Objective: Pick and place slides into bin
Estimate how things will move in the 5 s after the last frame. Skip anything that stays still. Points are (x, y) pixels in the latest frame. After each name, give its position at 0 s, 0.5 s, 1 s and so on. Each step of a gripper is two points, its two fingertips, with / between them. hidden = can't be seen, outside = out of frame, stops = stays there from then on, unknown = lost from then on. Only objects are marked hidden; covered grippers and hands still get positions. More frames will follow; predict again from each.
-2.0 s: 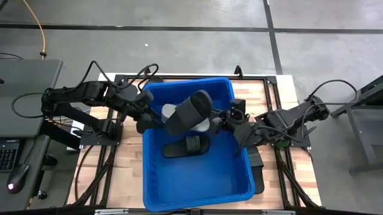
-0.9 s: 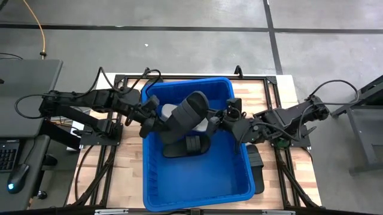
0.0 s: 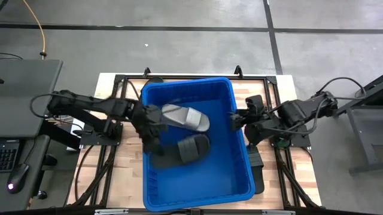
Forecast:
black slide sandal: (180, 151) (193, 162) (191, 167) (189, 171) stops
robot's left gripper: (162, 155)/(162, 156) (176, 165)/(176, 166) (173, 171)/(174, 172) (176, 173)/(177, 174) (176, 172)/(181, 175) (170, 171)/(178, 175) (171, 167)/(178, 171) (189, 157)/(191, 164) (175, 134)/(174, 140) (149, 117)/(146, 122) (146, 116)/(143, 121)
robot's right gripper: (227, 113)/(234, 111) (236, 106)/(243, 103) (237, 109)/(244, 104) (240, 109)/(247, 104) (240, 108)/(247, 103) (240, 107)/(247, 102) (240, 107)/(247, 101) (241, 108)/(247, 103) (226, 118)/(231, 115) (244, 122)/(246, 123) (255, 124)/(258, 125)

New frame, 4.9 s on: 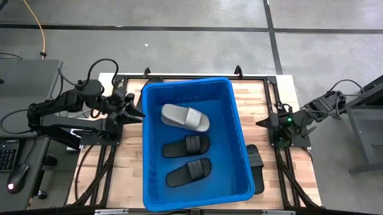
black slide sandal: (255, 169) (255, 169) (255, 169) (255, 169) (255, 169) (255, 169) (257, 170) (267, 174) (275, 173) (271, 156) (254, 138)
robot's left gripper: (145, 117)/(142, 121) (152, 105)/(152, 108) (154, 102)/(154, 105) (155, 102)/(155, 104) (155, 102)/(155, 104) (154, 104)/(155, 106) (154, 104)/(155, 106) (154, 105)/(154, 107) (154, 107)/(154, 109) stops
robot's right gripper: (254, 124)/(256, 125) (257, 127)/(259, 127) (262, 139)/(264, 137) (264, 154)/(265, 147) (265, 166)/(262, 157) (259, 168)/(259, 158) (257, 163)/(257, 159) (267, 168)/(267, 167) (277, 172)/(277, 172) (284, 155)/(284, 155) (258, 129)/(258, 129)

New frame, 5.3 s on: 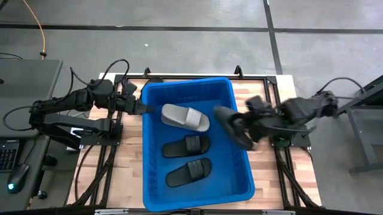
black slide sandal: (233, 127) (205, 108) (188, 99) (183, 99) (180, 103) (179, 109) (176, 118) (167, 131) (159, 142) (154, 146) (153, 148)
robot's left gripper: (155, 110)/(155, 110) (156, 116)/(158, 115) (162, 108)/(165, 105) (175, 105)/(177, 102) (178, 111)/(180, 109) (178, 115)/(179, 115) (172, 127)/(172, 127) (158, 143)/(157, 144) (149, 150)/(148, 150) (144, 152)/(143, 152) (144, 152)/(142, 152)
robot's right gripper: (239, 117)/(239, 117) (207, 96)/(207, 96) (195, 84)/(195, 84) (190, 85)/(190, 85) (184, 89)/(184, 89) (186, 99)/(189, 96) (205, 105)/(213, 97) (204, 115)/(209, 109) (193, 117)/(196, 115) (182, 127)/(186, 125) (168, 130)/(172, 128)

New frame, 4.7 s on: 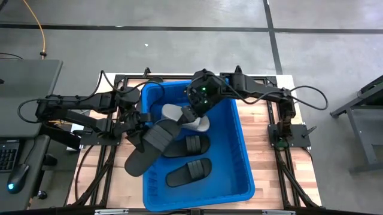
black slide sandal: (153, 148) (153, 148) (154, 148) (159, 145) (167, 141) (186, 140) (186, 160) (180, 167) (186, 170) (190, 171) (193, 172)
robot's left gripper: (144, 152)/(143, 152) (144, 152)/(142, 152) (147, 151)/(144, 152) (150, 149)/(148, 150) (152, 145)/(151, 146) (154, 122)/(154, 125) (149, 101)/(152, 104) (149, 102)/(151, 105) stops
robot's right gripper: (177, 125)/(182, 122) (164, 132)/(167, 130) (164, 132)/(165, 132) (170, 131)/(170, 131) (180, 130)/(180, 130) (201, 129)/(201, 129) (196, 154)/(196, 154) (185, 160)/(185, 160) (193, 161)/(193, 161) (199, 165)/(199, 165) (206, 162)/(211, 160)

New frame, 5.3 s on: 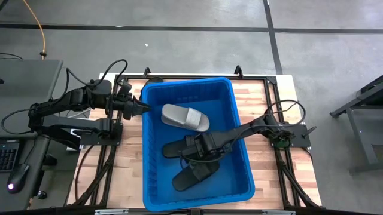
robot's left gripper: (150, 106)/(151, 109) (149, 106)/(150, 109) (151, 93)/(153, 97) (148, 63)/(151, 63) (136, 55)/(140, 51) (143, 80)/(145, 74) (140, 96)/(143, 90) (141, 96)/(143, 89) (148, 94)/(150, 88) (147, 93)/(147, 86) (146, 91)/(146, 91)
robot's right gripper: (204, 159)/(216, 155) (202, 154)/(214, 148) (203, 148)/(214, 140) (204, 131)/(215, 124) (205, 128)/(215, 119) (218, 105)/(229, 98) (227, 91)/(238, 85) (223, 92)/(235, 86) (221, 93)/(233, 88) (218, 95)/(231, 90) (213, 104)/(225, 97)

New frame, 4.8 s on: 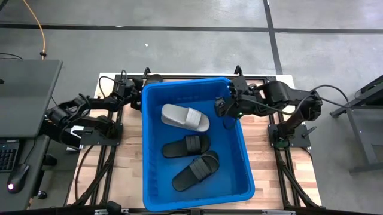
black slide sandal: (150, 93) (150, 89) (150, 84) (149, 73) (148, 64) (151, 73) (159, 88) (166, 101) (168, 102) (173, 106) (183, 116)
robot's left gripper: (146, 93)/(147, 90) (147, 89)/(147, 89) (148, 83)/(148, 83) (144, 74)/(144, 74) (141, 63)/(141, 63) (142, 72)/(142, 72) (147, 90)/(147, 90) (157, 100)/(157, 100) (159, 102)/(159, 102) (158, 105)/(158, 105) (154, 104)/(155, 105)
robot's right gripper: (216, 98)/(228, 93) (211, 106)/(223, 100) (211, 104)/(223, 98) (207, 102)/(219, 96) (205, 102)/(217, 95) (206, 94)/(218, 86) (190, 93)/(200, 85) (179, 102)/(187, 92) (180, 105)/(185, 100) (187, 104)/(188, 104) (200, 112)/(200, 112)

